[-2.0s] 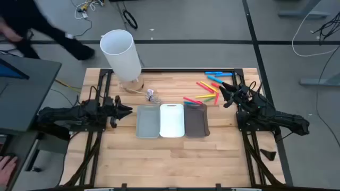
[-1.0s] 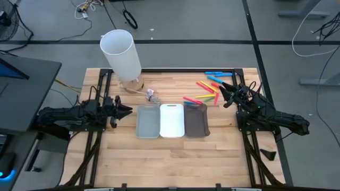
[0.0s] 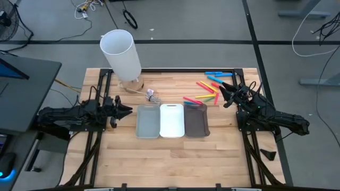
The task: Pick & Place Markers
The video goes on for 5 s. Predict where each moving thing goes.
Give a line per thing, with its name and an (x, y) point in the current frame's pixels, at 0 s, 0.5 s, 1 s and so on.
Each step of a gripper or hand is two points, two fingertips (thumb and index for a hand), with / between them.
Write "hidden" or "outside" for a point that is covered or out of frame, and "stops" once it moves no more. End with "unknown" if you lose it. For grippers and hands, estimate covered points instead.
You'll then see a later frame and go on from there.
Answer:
robot's right gripper: (219, 86)/(222, 83) (219, 86)/(222, 83) (219, 86)/(222, 83) (219, 86)/(222, 83) (219, 86)/(222, 83) (219, 86)/(222, 82) (219, 83)/(223, 79) (216, 77)/(220, 72) (211, 80)/(214, 75) (209, 92)/(211, 88) (215, 99)/(217, 93)

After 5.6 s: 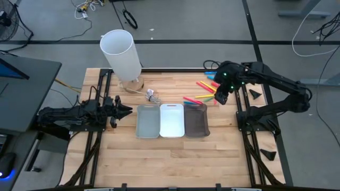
hand on the right: outside outside outside (228, 189)/(245, 184) (222, 185)/(236, 173) (220, 183)/(233, 172) (218, 180)/(230, 171) (217, 179)/(228, 170) (215, 178)/(226, 169) (212, 176)/(222, 167) (211, 175)/(220, 166)
robot's right gripper: (214, 95)/(217, 90) (218, 85)/(221, 80) (221, 78)/(226, 74) (219, 80)/(223, 76) (221, 82)/(225, 78) (221, 85)/(227, 79) (220, 89)/(225, 83) (221, 89)/(225, 83) (220, 89)/(224, 84) (218, 90)/(222, 84) (219, 90)/(221, 86)

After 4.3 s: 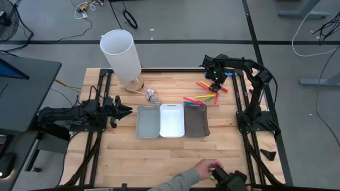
red marker: (219, 87) (219, 87) (220, 87) (220, 87) (222, 85) (225, 84) (226, 86) (217, 86) (204, 84) (189, 83) (176, 81)
hand on the right: (213, 177)/(223, 168) (211, 175)/(220, 166) (211, 175)/(220, 166) (211, 175)/(220, 166) (213, 176)/(223, 167) (217, 182)/(228, 173) (218, 188)/(230, 182) (216, 189)/(228, 185) outside outside outside
robot's right gripper: (219, 89)/(222, 84) (218, 90)/(221, 85) (219, 88)/(220, 87) (220, 88)/(220, 87) (221, 86)/(222, 84) (225, 85)/(226, 83) (226, 87)/(227, 85) (215, 85)/(216, 84) (202, 85)/(203, 84) (186, 83)/(187, 82) (175, 82)/(175, 80)

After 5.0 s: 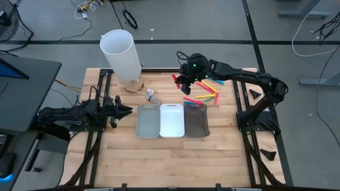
red marker: (176, 81) (165, 84) (168, 91) (171, 95) (174, 100) (174, 100) (174, 99) (173, 99) (172, 100) stops
robot's left gripper: (133, 109)/(132, 112) (133, 109)/(132, 112) (133, 109)/(132, 112) (133, 109)/(132, 112) (133, 109)/(132, 112) (133, 109)/(132, 112) (132, 108)/(131, 111) (130, 107)/(129, 110) (142, 105)/(142, 109) (159, 100)/(159, 108) (169, 101)/(169, 110)
robot's right gripper: (175, 82)/(175, 80) (165, 85)/(165, 83) (168, 92)/(168, 90) (172, 100)/(172, 98) (173, 101)/(173, 99) (173, 101)/(173, 99) (173, 101)/(173, 98) (172, 100)/(172, 98) (171, 102)/(171, 99) stops

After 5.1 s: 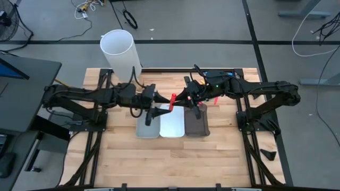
red marker: (172, 103) (172, 103) (172, 103) (172, 103) (172, 101) (169, 100) (157, 100) (140, 103) (138, 106) (140, 110) (141, 117)
robot's left gripper: (171, 103)/(170, 112) (174, 103)/(173, 112) (173, 105)/(173, 109) (173, 105)/(173, 108) (173, 103)/(174, 106) (170, 103)/(171, 105) (154, 106)/(156, 107) (137, 110)/(140, 110) (136, 112)/(139, 112) (138, 115)/(141, 116) (139, 121)/(142, 121)
robot's right gripper: (172, 104)/(171, 102) (172, 104)/(171, 102) (172, 104)/(171, 102) (172, 105)/(171, 99) (184, 102)/(182, 92) (187, 103)/(185, 94) (187, 103)/(185, 93) (186, 102)/(183, 91) stops

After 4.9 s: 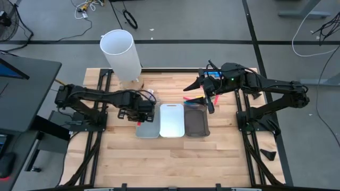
red marker: (140, 116) (142, 121) (143, 123) (148, 126) (154, 127) stops
robot's left gripper: (138, 121)/(140, 121) (140, 126)/(142, 126) (141, 128)/(143, 127) (139, 128)/(145, 127) (140, 128)/(147, 127) (144, 118)/(150, 119) (154, 109)/(157, 115) (157, 103)/(156, 111) (157, 101)/(155, 109) stops
robot's right gripper: (186, 101)/(183, 91) (186, 102)/(183, 91) (186, 103)/(184, 92) (186, 103)/(184, 92) (186, 103)/(184, 92) (186, 101)/(184, 90) (186, 101)/(184, 91) (181, 104)/(180, 95) (173, 104)/(172, 95) (174, 106)/(173, 96) (184, 103)/(185, 96)

